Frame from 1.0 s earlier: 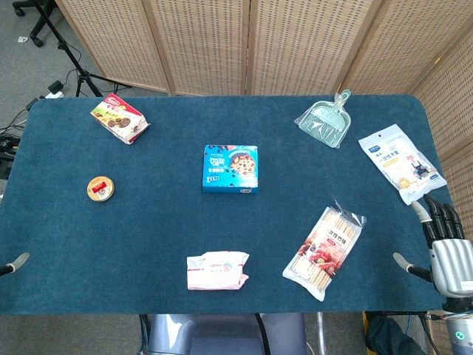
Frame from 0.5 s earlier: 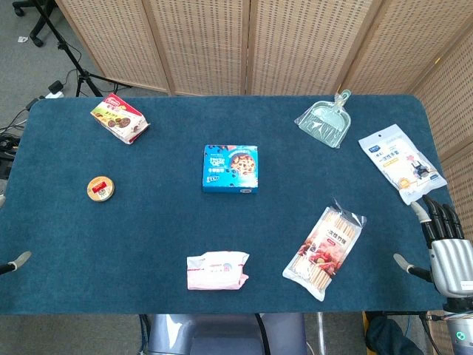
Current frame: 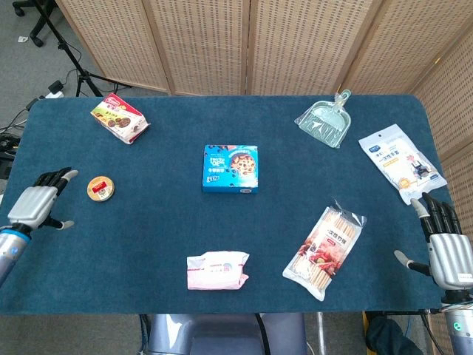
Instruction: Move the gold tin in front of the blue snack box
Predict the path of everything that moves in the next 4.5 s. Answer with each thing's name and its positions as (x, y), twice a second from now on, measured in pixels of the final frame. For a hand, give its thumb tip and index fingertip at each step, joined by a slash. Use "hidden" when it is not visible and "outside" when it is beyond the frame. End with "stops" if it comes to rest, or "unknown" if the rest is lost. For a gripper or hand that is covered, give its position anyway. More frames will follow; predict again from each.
round gold tin: (101, 189) (101, 189) (101, 193) (139, 195) (213, 211) (237, 218) (234, 214) (230, 211) stops
left robot hand: (72, 223)/(77, 172) (94, 209)/(100, 163) (99, 209)/(106, 179) (135, 211)/(147, 179) (203, 226)/(225, 195) (227, 231)/(248, 202) (225, 229)/(247, 196) (219, 220)/(240, 174) (174, 205)/(185, 152) (117, 197)/(115, 142)
right robot hand: (395, 251)/(412, 200) (395, 249)/(412, 197) (395, 249)/(412, 197) (397, 249)/(415, 197) (401, 247)/(421, 195) (405, 245)/(427, 194) (406, 245)/(428, 193) (404, 246)/(426, 194) (403, 248)/(423, 195) (401, 248)/(421, 196)

